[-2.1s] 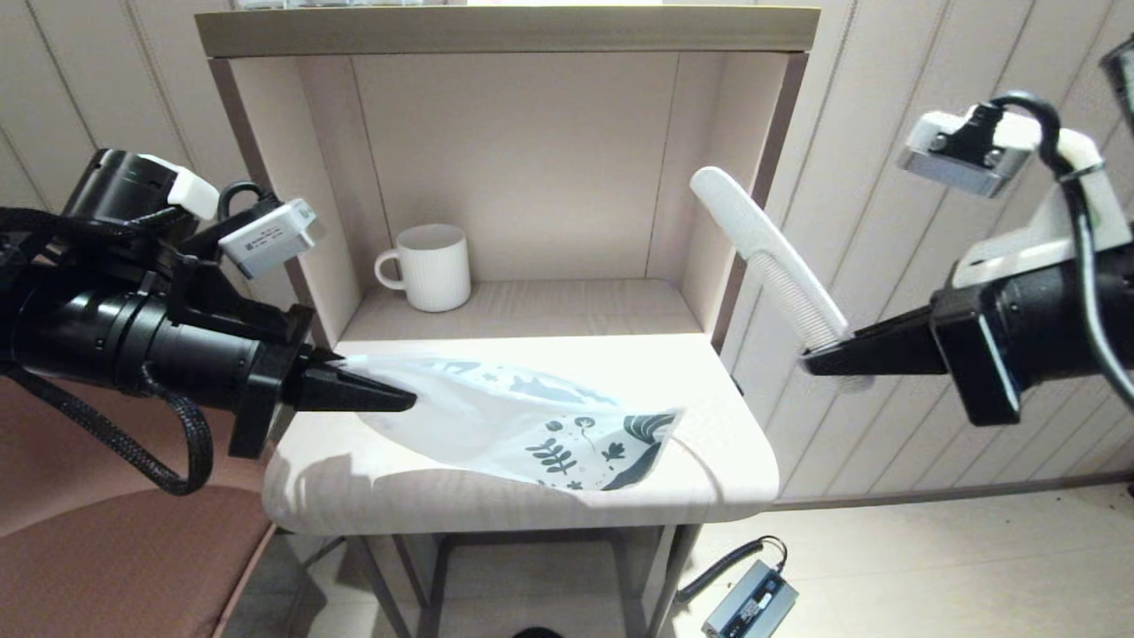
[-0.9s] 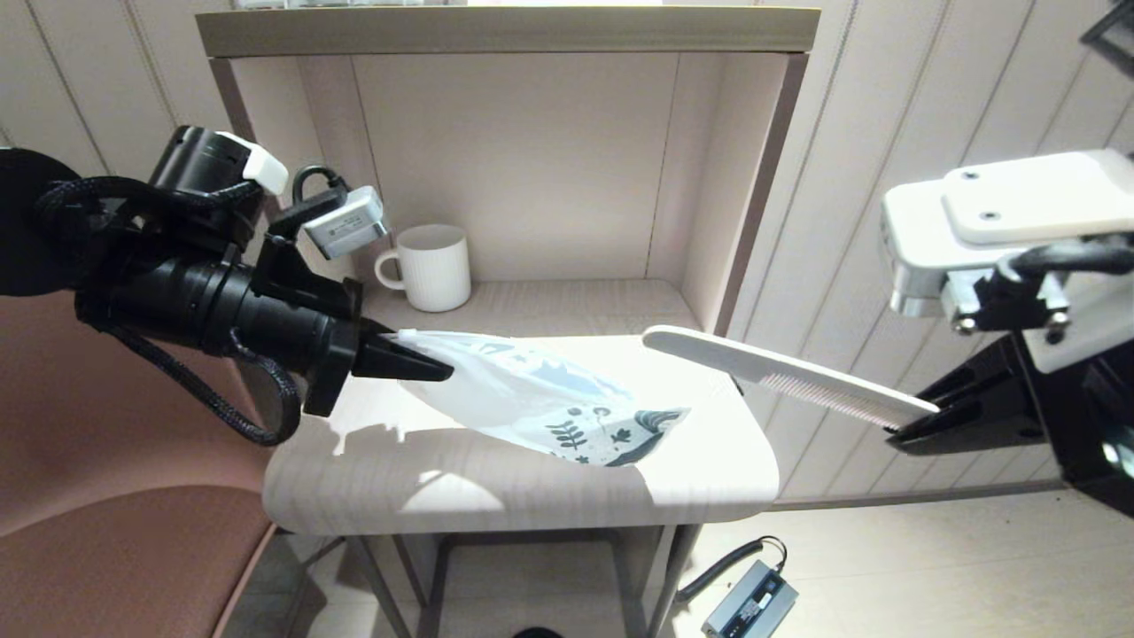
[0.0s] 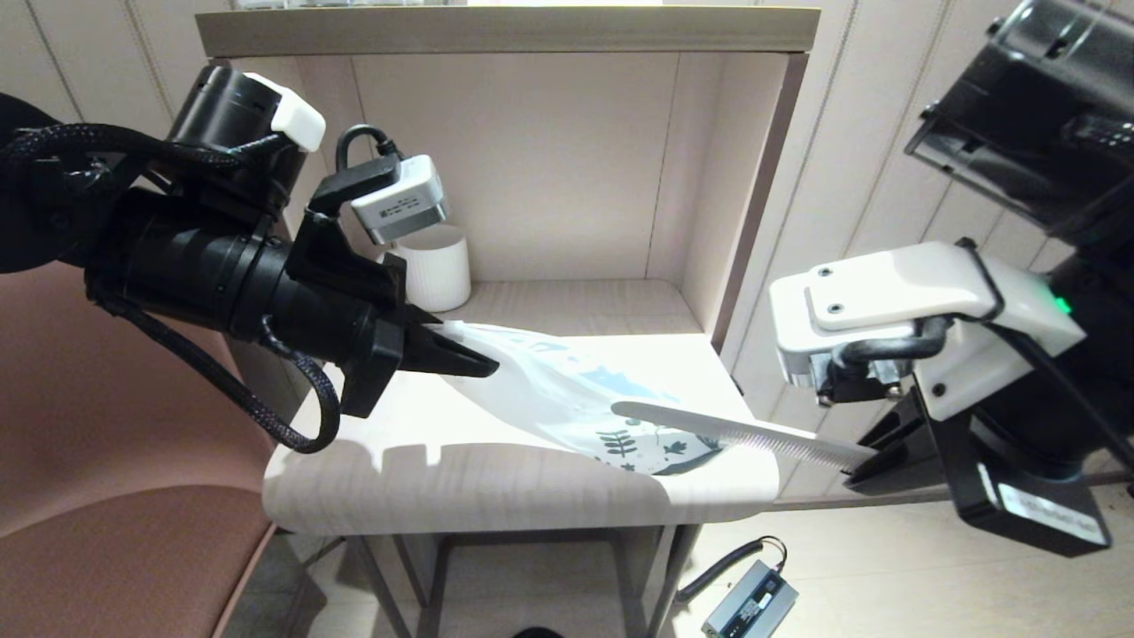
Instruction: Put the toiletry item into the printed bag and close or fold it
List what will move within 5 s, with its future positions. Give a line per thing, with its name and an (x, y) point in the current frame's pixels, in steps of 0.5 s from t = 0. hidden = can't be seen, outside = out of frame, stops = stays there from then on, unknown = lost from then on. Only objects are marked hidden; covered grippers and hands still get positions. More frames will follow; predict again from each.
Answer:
white comb: (749, 432) (740, 416) (746, 408) (750, 406) (751, 409) (787, 420) (829, 432) (832, 442) (815, 457) (785, 457) (754, 456)
leaf-printed zip bag: (578, 399) (600, 408) (610, 412) (620, 417) (639, 424) (645, 443) (649, 464) (651, 464) (656, 464) stops
robot's left gripper: (464, 351) (473, 366) (477, 369) (480, 373) (508, 392) (508, 396) (508, 393) (511, 397) (517, 397) stops
robot's right gripper: (874, 463) (838, 446) (873, 445) (876, 446) (868, 445) (939, 455) (969, 467) (974, 476) (958, 490) (921, 491) (887, 479)

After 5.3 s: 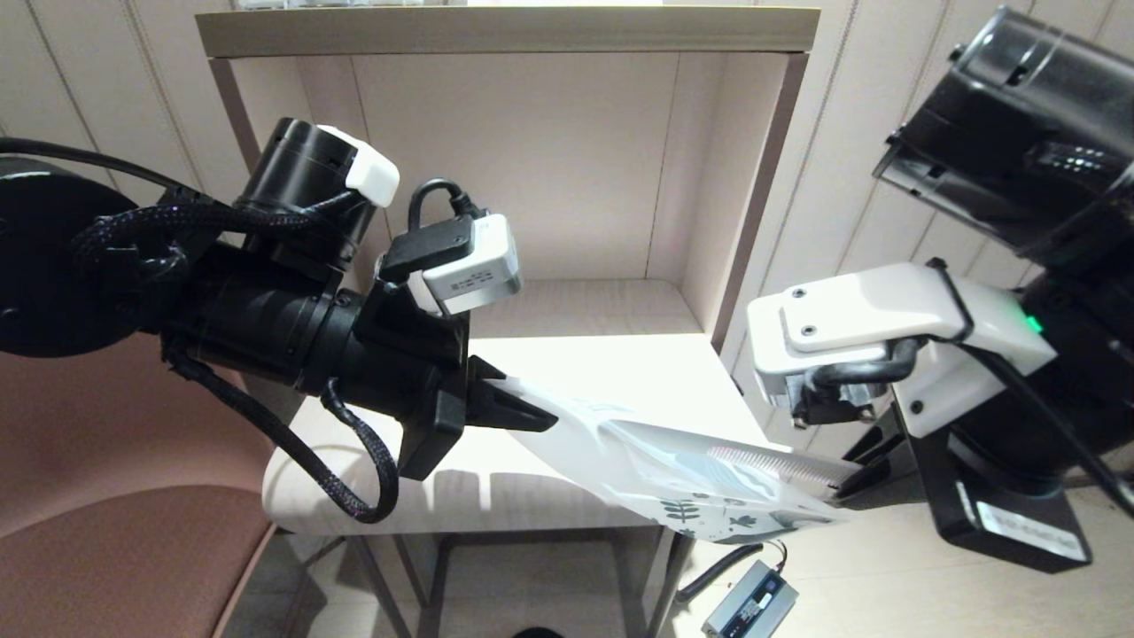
white comb: (734, 455) (728, 461) (723, 466) (717, 469) (713, 438) (709, 407) (696, 377) (644, 339) (584, 269) (520, 224) (489, 273)
leaf-printed zip bag: (661, 466) (659, 464) (657, 462) (655, 459) (649, 431) (643, 402) (631, 375) (592, 341) (554, 281) (510, 243) (471, 287)
robot's left gripper: (523, 403) (529, 396) (526, 399) (528, 402) (529, 404) (531, 395) (508, 336) (468, 325) (424, 292) (392, 254) (391, 270)
robot's right gripper: (859, 477) (830, 465) (820, 458) (809, 452) (805, 449) (785, 371) (780, 322) (799, 269) (856, 250) (879, 250) (878, 267)

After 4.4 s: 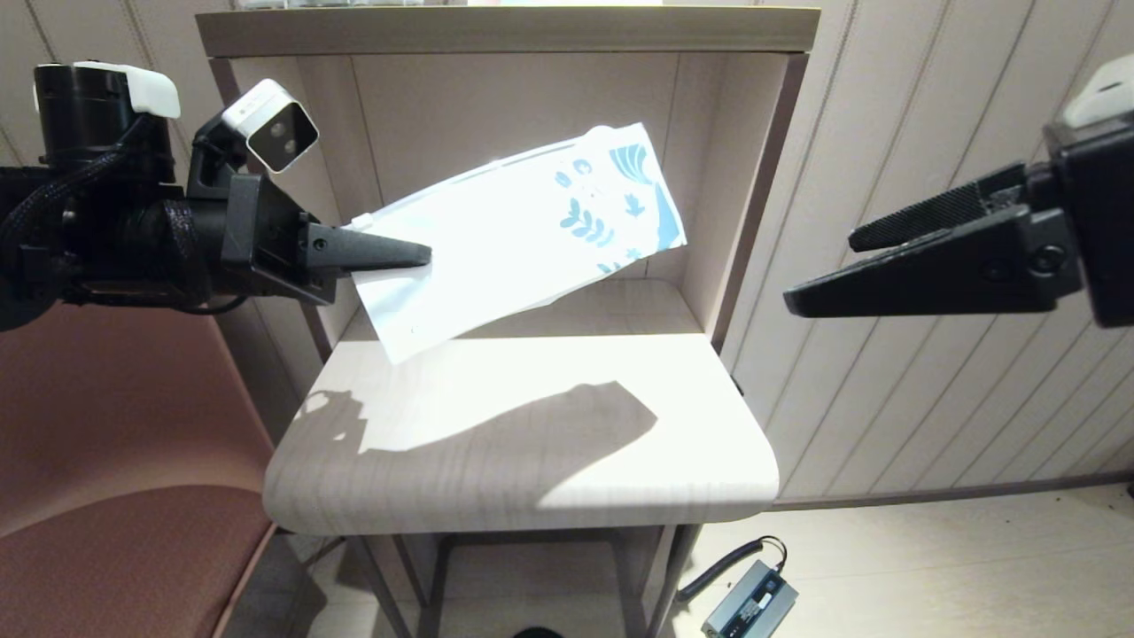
white comb: (526, 214) (495, 263) (486, 293) (510, 279) (520, 257) (513, 249) (507, 241) (548, 321) (584, 347) hidden hidden
leaf-printed zip bag: (517, 234) (479, 278) (467, 306) (494, 295) (506, 275) (501, 265) (496, 256) (536, 344) (558, 390) (569, 372) (551, 356)
robot's left gripper: (393, 251) (390, 265) (398, 285) (413, 279) (427, 233) (435, 204) (433, 213) (459, 318) (457, 424) (453, 421) (460, 373)
robot's right gripper: (877, 248) (878, 264) (882, 291) (813, 316) (788, 308) (783, 295) (767, 285) (777, 260) (785, 284) (806, 271) (831, 203)

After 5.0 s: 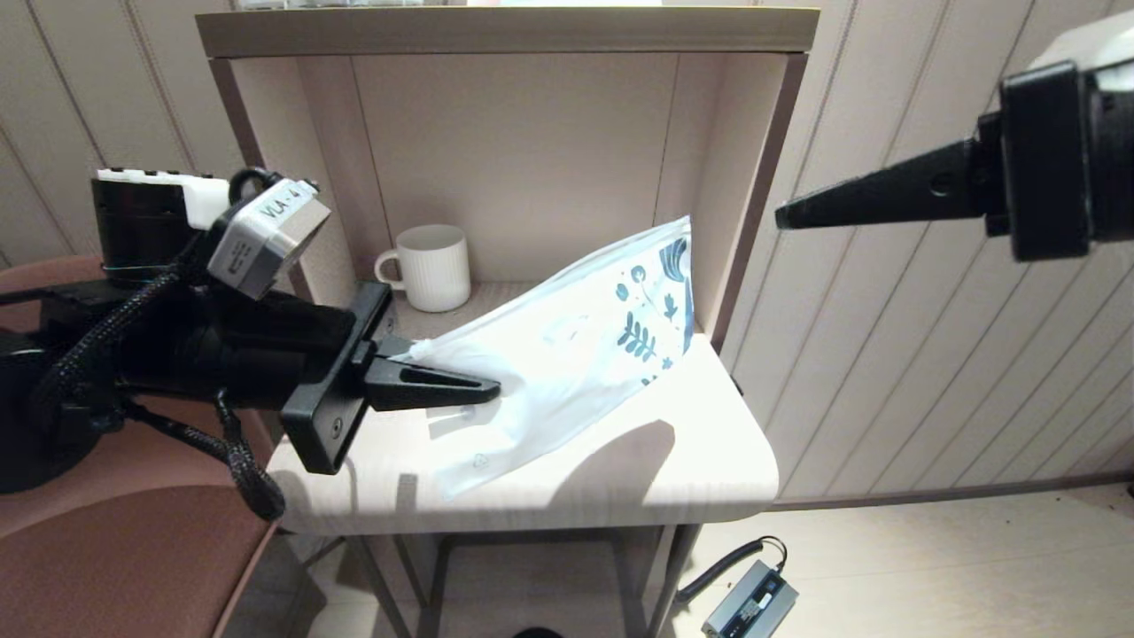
leaf-printed zip bag: (551, 356) (536, 321) (554, 324) (574, 329) (575, 365) (575, 379) (591, 390) (604, 399) (604, 399) (605, 402) (615, 423)
robot's left gripper: (460, 373) (486, 334) (476, 307) (468, 341) (472, 332) (471, 317) (485, 325) (490, 323) (492, 323) (492, 325) (494, 341)
robot's right gripper: (831, 203) (805, 210) (776, 237) (769, 244) (754, 254) (730, 270) (672, 266) (647, 268) (651, 273) (648, 291) (595, 305)

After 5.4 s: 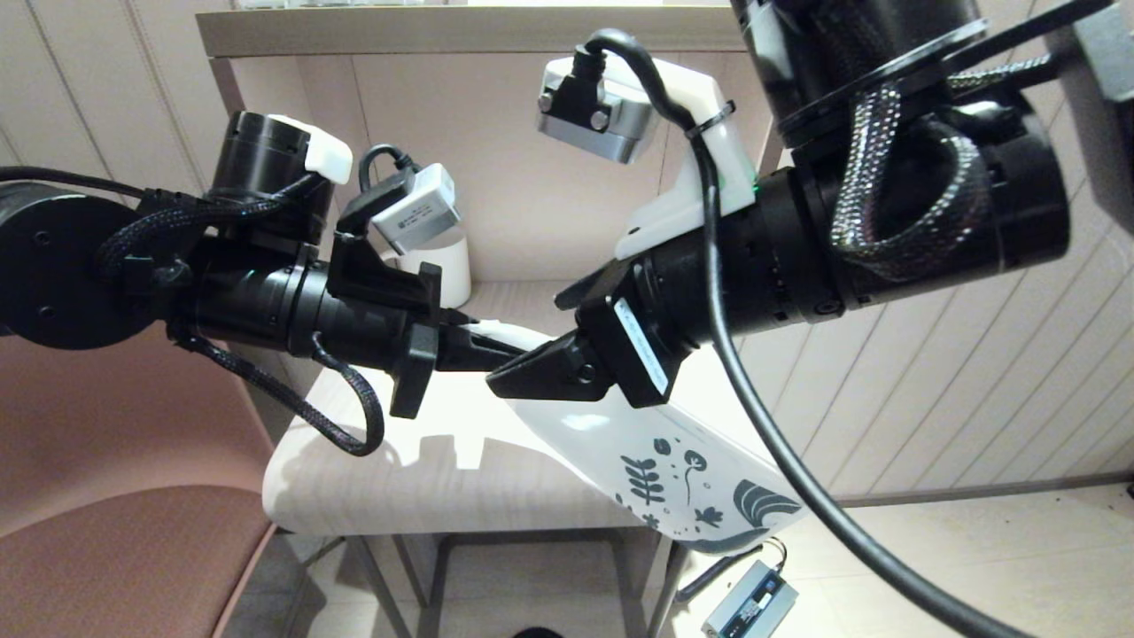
leaf-printed zip bag: (638, 447) (640, 447) (641, 447) (641, 446) (640, 446) (633, 450) (632, 456) (625, 460) (618, 460) (636, 455) (646, 454)
robot's right gripper: (555, 325) (527, 318) (524, 321) (521, 325) (519, 328) (514, 329) (531, 339) (560, 347) (615, 383) (695, 431) (794, 500)

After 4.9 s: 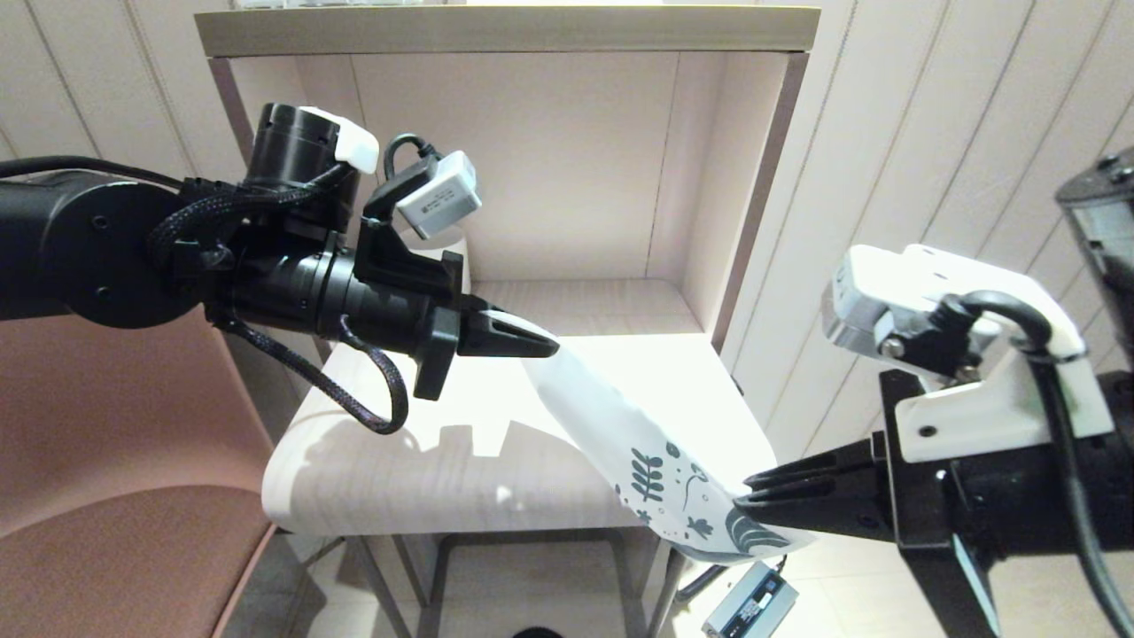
leaf-printed zip bag: (647, 454) (642, 452) (637, 451) (633, 444) (629, 425) (625, 406) (611, 353) (602, 328) (598, 322) stops
robot's left gripper: (521, 331) (522, 332) (522, 335) (522, 340) (523, 343) (525, 318) (524, 257) (524, 289) (516, 307) (512, 305) (469, 339)
robot's right gripper: (781, 494) (840, 516) (817, 498) (806, 501) (794, 491) (852, 434) (914, 366) (912, 402) (912, 422) (906, 431) (903, 432)

